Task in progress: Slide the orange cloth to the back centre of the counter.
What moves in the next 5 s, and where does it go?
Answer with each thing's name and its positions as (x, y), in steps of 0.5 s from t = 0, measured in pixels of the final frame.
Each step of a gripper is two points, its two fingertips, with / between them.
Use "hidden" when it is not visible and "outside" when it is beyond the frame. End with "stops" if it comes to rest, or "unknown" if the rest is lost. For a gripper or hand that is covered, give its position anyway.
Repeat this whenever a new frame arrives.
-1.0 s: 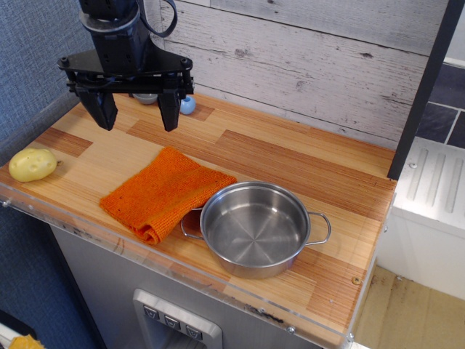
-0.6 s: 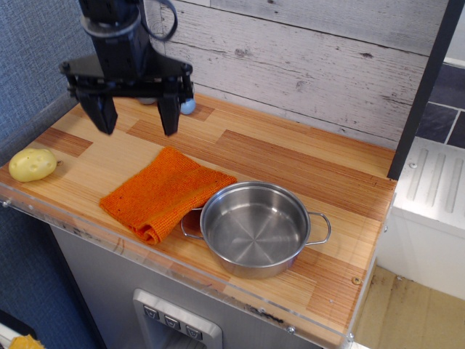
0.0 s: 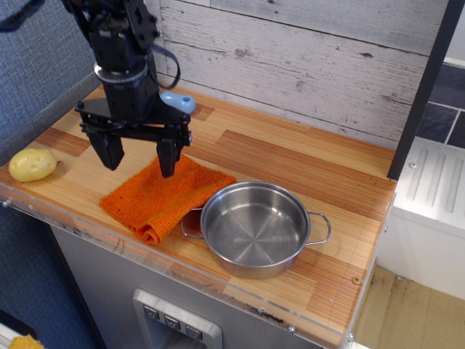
orange cloth: (166, 193) (166, 195) (166, 198) (200, 166) (235, 134) stops
black robot gripper: (113, 169)/(167, 177) (120, 192)/(173, 200) (126, 205)/(177, 214) (160, 175)/(209, 180) (198, 142)/(244, 145) (198, 133)/(246, 136) (197, 124)/(247, 126) (194, 104)/(245, 105) (195, 102)/(246, 101) stops

